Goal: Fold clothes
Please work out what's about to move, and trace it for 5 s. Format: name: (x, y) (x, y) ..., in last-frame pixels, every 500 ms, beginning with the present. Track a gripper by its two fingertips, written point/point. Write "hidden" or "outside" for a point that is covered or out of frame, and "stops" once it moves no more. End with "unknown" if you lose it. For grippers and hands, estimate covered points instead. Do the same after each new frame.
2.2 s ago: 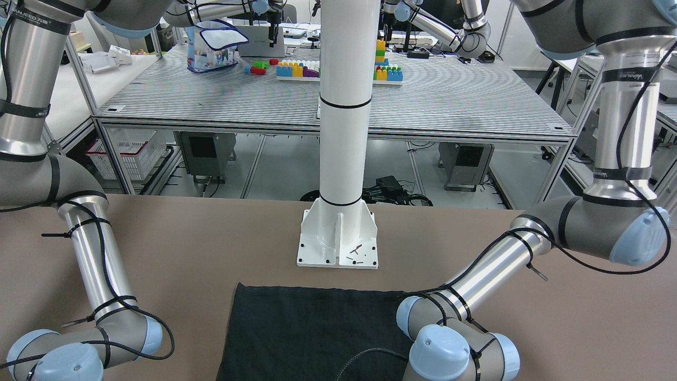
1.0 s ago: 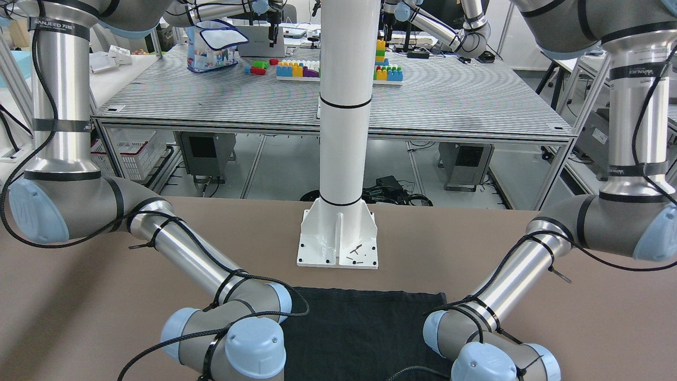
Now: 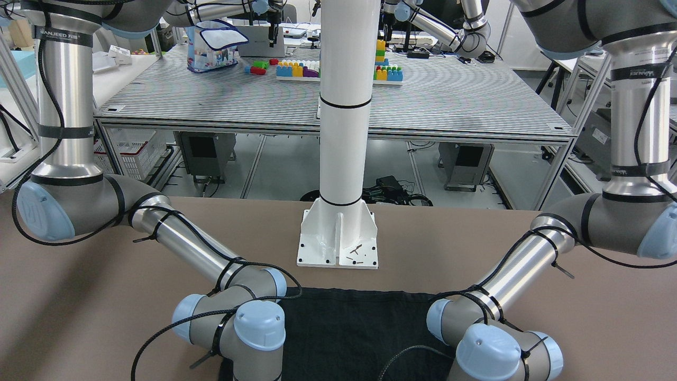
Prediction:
left gripper: outside outside (227, 319)/(266, 317) (226, 296)/(261, 293) (225, 293)/(260, 290) (225, 293)/(260, 290) (224, 293)/(259, 290) (224, 292)/(256, 290) (228, 290)/(249, 289) stops
right gripper: outside outside (426, 326)/(462, 336) (424, 299)/(456, 306) (430, 298)/(454, 304) (436, 299)/(452, 305) (440, 301)/(448, 304) stops

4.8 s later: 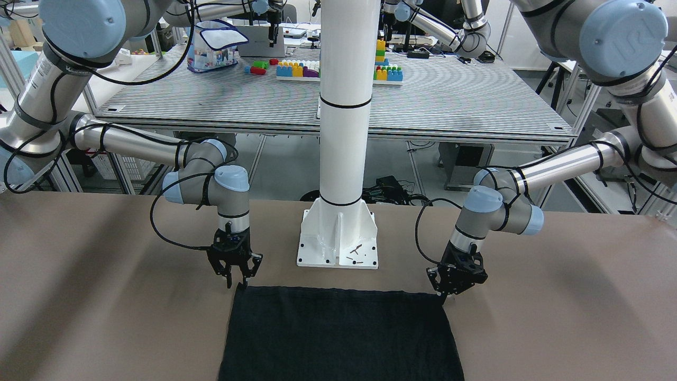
black garment: (341, 337) (341, 337) (340, 336) (339, 335) (337, 334) (336, 334) (331, 336) (326, 338) (320, 340) (304, 348) (287, 356)
left gripper: (230, 288)/(244, 288) (235, 288)/(243, 288) (238, 288)/(242, 288) (231, 287)/(234, 287) (226, 285)/(229, 285) (227, 275)/(230, 275) (226, 271)/(229, 271) (223, 269)/(226, 269) (220, 267)/(224, 267) (210, 281)/(214, 281) (198, 299)/(203, 299)
right gripper: (441, 302)/(444, 303) (441, 301)/(444, 302) (440, 299)/(443, 300) (435, 297)/(438, 298) (431, 294)/(434, 295) (427, 287)/(431, 288) (429, 293)/(433, 294) (432, 305)/(436, 306) (435, 317)/(439, 318) outside outside

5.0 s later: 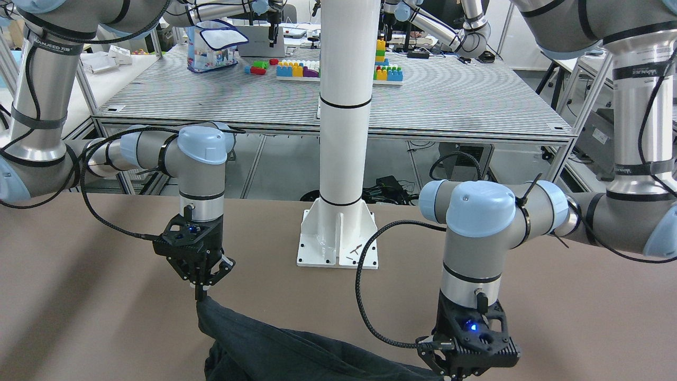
black garment: (286, 357) (285, 361) (284, 365) (282, 366) (279, 367) stops

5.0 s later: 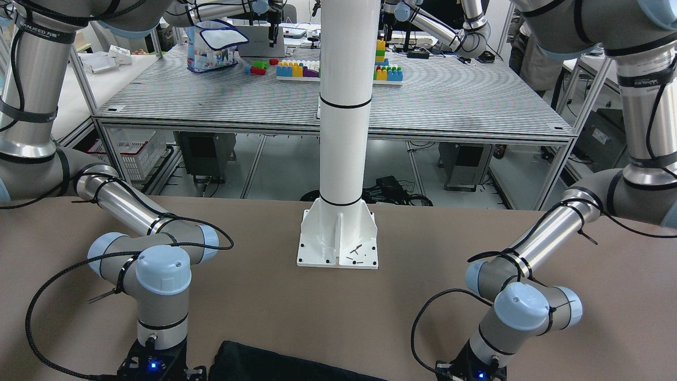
black garment: (275, 368) (283, 367) (293, 365) (311, 368) (311, 368) (311, 368) (311, 368) (311, 368) (315, 367) (323, 364) (330, 361)

